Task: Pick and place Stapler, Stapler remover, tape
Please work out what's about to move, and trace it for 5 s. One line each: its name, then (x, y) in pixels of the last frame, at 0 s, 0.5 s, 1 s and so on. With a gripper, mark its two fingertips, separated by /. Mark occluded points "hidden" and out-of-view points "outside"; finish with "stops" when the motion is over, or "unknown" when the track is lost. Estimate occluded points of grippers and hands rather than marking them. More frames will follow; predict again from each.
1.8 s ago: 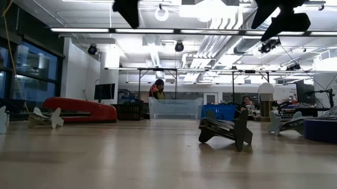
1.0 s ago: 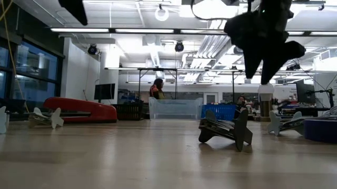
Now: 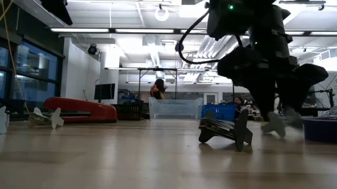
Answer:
light grey staple remover: (283, 122) (284, 121) (285, 120) (269, 105) (245, 88) (227, 86) (219, 88) (217, 98) hidden hidden hidden
robot's left gripper: (73, 24)/(71, 21) (72, 23)/(70, 20) (72, 23)/(70, 20) (72, 23)/(70, 20) (72, 23)/(70, 20) (77, 19)/(76, 16) (84, 18)/(84, 15) (85, 18)/(86, 15) (84, 18)/(86, 15) (83, 18)/(85, 15) (81, 20)/(83, 15)
robot's right gripper: (271, 122)/(292, 123) (268, 131)/(288, 133) (274, 132)/(286, 133) (269, 124)/(280, 126) (228, 89)/(237, 92) (218, 91)/(224, 93) (213, 88)/(217, 89) (211, 101)/(215, 103) (210, 104)/(215, 106) (208, 95)/(215, 98) (208, 70)/(215, 75)

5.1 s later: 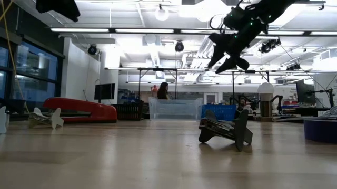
dark metal staple remover: (226, 130) (226, 130) (226, 130) (226, 130) (226, 130) (226, 130) (226, 130) (226, 129) (227, 127) (216, 92) (217, 77)
robot's left gripper: (78, 21)/(80, 17) (60, 38)/(63, 35) (57, 46)/(61, 41) (57, 46)/(62, 41) (56, 46)/(62, 41) (56, 46)/(62, 41) (54, 46)/(59, 42) (54, 46)/(59, 42) (54, 46)/(59, 42) (57, 46)/(62, 42) (62, 45)/(66, 42)
robot's right gripper: (209, 67)/(215, 73) (212, 57)/(219, 63) (222, 40)/(222, 50) (240, 43)/(225, 52) (268, 88)/(227, 94) (260, 121)/(212, 115) (257, 146)/(205, 134) (239, 140)/(203, 129) (225, 132)/(212, 128) (208, 95)/(205, 95) (210, 73)/(213, 74)

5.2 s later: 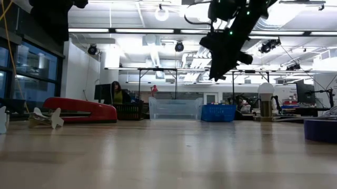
dark metal staple remover: (217, 76) (215, 82) (215, 102) (215, 107) hidden hidden hidden hidden hidden hidden hidden
robot's left gripper: (64, 45)/(68, 41) (64, 45)/(69, 40) (63, 45)/(68, 40) (63, 45)/(68, 39) (62, 45)/(68, 39) (61, 45)/(67, 39) (52, 44)/(62, 38) (22, 52)/(38, 50) outside/(7, 63) outside outside/(7, 143)
robot's right gripper: (211, 77)/(215, 78) (210, 84)/(215, 85) (212, 106)/(216, 107) (211, 106)/(216, 107) (209, 106)/(218, 108) (212, 91)/(222, 94) (210, 66)/(218, 72) (210, 57)/(217, 64) stops

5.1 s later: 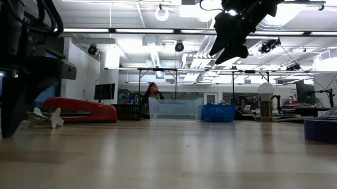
silver staple remover: (2, 120) (2, 120) (2, 120) (2, 120) hidden (22, 107) (80, 61) (125, 25) hidden hidden hidden
robot's left gripper: outside/(8, 144) outside/(15, 135) outside/(8, 136) outside/(4, 137) outside (14, 116)/(32, 117) (94, 72)/(105, 70) (132, 30)/(139, 25) outside outside outside
robot's right gripper: (211, 56)/(216, 64) (211, 56)/(216, 64) (211, 56)/(216, 64) (211, 56)/(216, 64) (211, 56)/(216, 64) (211, 51)/(215, 61) (209, 34)/(208, 48) outside/(187, 7) outside/(183, 4) outside outside

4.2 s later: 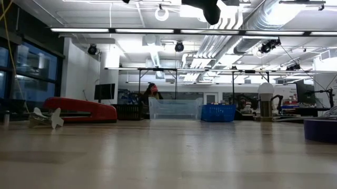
robot's right gripper: outside/(182, 0) outside outside outside outside outside outside outside (197, 10)/(197, 10) (213, 25)/(213, 25) (220, 29)/(219, 33)

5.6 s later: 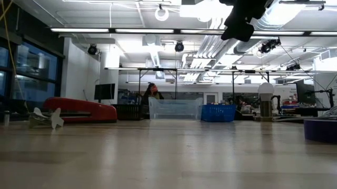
silver staple remover: hidden hidden hidden hidden hidden hidden (128, 48) (200, 17) stops
robot's left gripper: outside outside outside outside outside outside (129, 59)/(127, 60) (196, 26)/(199, 26) (198, 24)/(201, 23) stops
robot's right gripper: (226, 26)/(223, 38) (228, 23)/(226, 36) (227, 23)/(226, 36) (227, 23)/(227, 37) (227, 24)/(227, 37) (224, 22)/(225, 36) (222, 16)/(217, 28) (224, 18)/(215, 26) (217, 18)/(210, 23) (217, 13)/(206, 18) (212, 17)/(202, 21)

